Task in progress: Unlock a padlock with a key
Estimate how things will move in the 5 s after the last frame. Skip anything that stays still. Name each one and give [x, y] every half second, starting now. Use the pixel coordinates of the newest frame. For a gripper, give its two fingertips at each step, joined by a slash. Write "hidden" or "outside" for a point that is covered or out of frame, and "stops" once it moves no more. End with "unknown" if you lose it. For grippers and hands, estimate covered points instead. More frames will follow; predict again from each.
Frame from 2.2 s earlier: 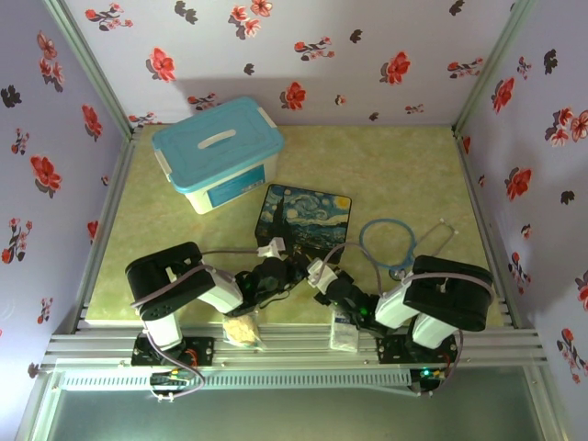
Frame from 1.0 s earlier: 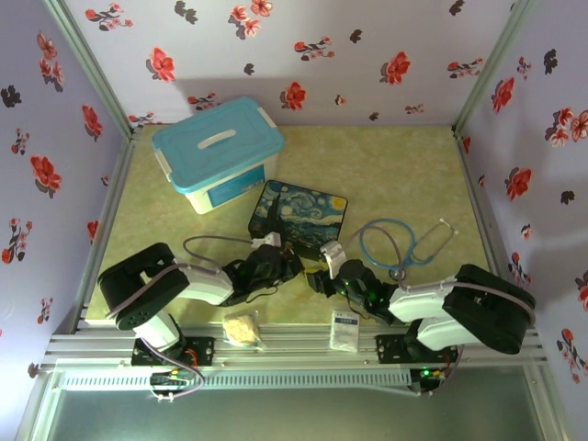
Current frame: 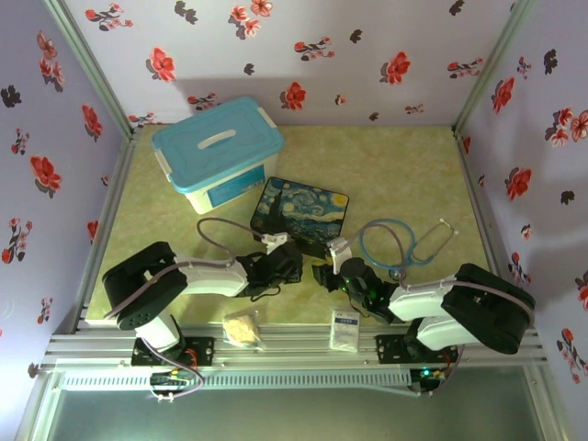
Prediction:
Starry Night tin box: [300, 218] [297, 217] [294, 217] [293, 217] [293, 217] [292, 216] [289, 215] stops
brass padlock: [306, 260] [306, 260] [307, 259] hidden hidden [300, 255] [292, 255] stops
robot's left gripper: [293, 263]/[298, 262] [287, 259]/[293, 259] [285, 263]/[290, 263] [285, 262]/[291, 263] [289, 263]/[297, 265] [279, 253]/[297, 255] [250, 252]/[271, 248] [247, 247]/[267, 242] [240, 251]/[266, 243] stops
robot's right gripper: [314, 260]/[326, 254] [316, 260]/[327, 254] [316, 260]/[327, 254] [316, 260]/[327, 254] [316, 260]/[328, 255] [312, 256]/[329, 249] [307, 253]/[323, 252] [326, 240]/[344, 242] [324, 251]/[341, 251] [315, 258]/[333, 256] [319, 242]/[338, 242]

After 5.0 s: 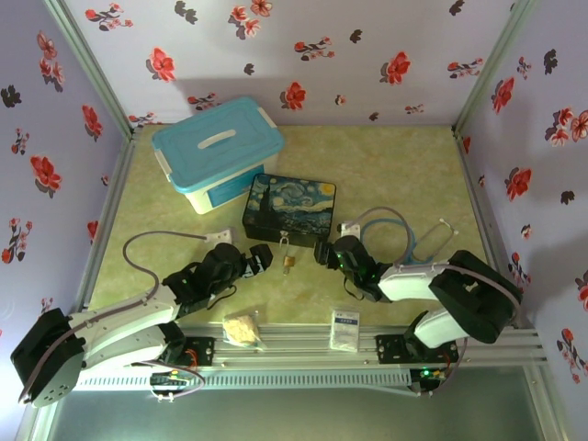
Starry Night tin box: [289, 210] [294, 206] [294, 206] [294, 206] [294, 206] [296, 205] [297, 204] stops
brass padlock: [288, 255] [292, 249] [292, 249] [292, 249] [293, 249] [294, 247] [295, 246] [294, 244] [293, 241] [295, 236] [303, 232]
small metal key: [286, 271] [286, 262] [286, 262] [286, 262] [286, 262] [287, 261] [288, 259] [285, 256] [282, 251] [282, 244] [290, 238]
robot's left gripper: [240, 254]/[265, 244] [240, 254]/[266, 246] [248, 246]/[274, 240] [247, 244]/[273, 238] [245, 243]/[272, 237] [240, 238]/[268, 232] [239, 208]/[270, 205] [251, 205]/[272, 204] [252, 204]/[272, 205] stops
robot's right gripper: [319, 242]/[338, 242] [329, 235]/[346, 236] [299, 254]/[317, 252] [287, 255]/[302, 252] [288, 253]/[298, 251] [288, 254]/[293, 254] [292, 250]/[294, 251] [288, 248]/[290, 250] [285, 242]/[286, 244] [292, 239]/[292, 241] [301, 231]/[301, 233]

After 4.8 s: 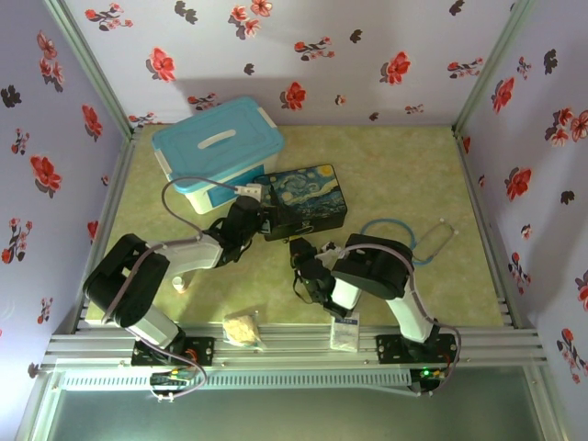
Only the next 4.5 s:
brass padlock: [299, 234] [310, 229] [322, 230] [325, 242] [323, 258] stops
small metal key: [286, 241] [298, 235] [310, 238] [314, 252] [315, 270] stops
robot's left gripper: [255, 204]/[271, 205] [256, 203]/[270, 204] [256, 203]/[270, 204] [249, 204]/[268, 204] [241, 206]/[268, 208] [233, 205]/[265, 207] [230, 227]/[262, 228] [160, 220]/[197, 213] [147, 223]/[180, 214] [149, 210]/[180, 202]
robot's right gripper: [293, 236]/[293, 238] [306, 229]/[306, 231] [315, 230]/[316, 231] [316, 245]/[317, 247] [319, 261]/[322, 264] [323, 260]/[333, 266] [322, 237]/[342, 241] [381, 200]/[414, 206] [407, 207]/[439, 216] [403, 202]/[433, 211]

